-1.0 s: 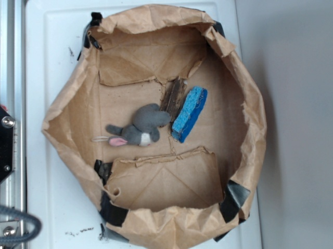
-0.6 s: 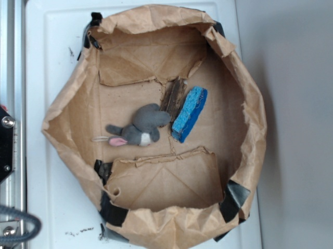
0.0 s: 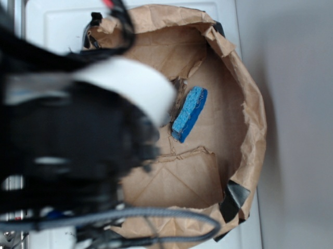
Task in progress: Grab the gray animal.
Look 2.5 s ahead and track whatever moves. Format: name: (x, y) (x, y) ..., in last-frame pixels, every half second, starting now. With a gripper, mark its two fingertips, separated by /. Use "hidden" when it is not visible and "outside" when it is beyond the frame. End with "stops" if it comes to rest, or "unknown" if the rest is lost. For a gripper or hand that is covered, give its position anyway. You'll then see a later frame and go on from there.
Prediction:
black robot gripper: (101, 88)/(101, 189) (137, 71)/(143, 152) (141, 78)/(149, 154) (144, 89)/(153, 154) (151, 98)/(161, 152) (149, 101)/(160, 148)

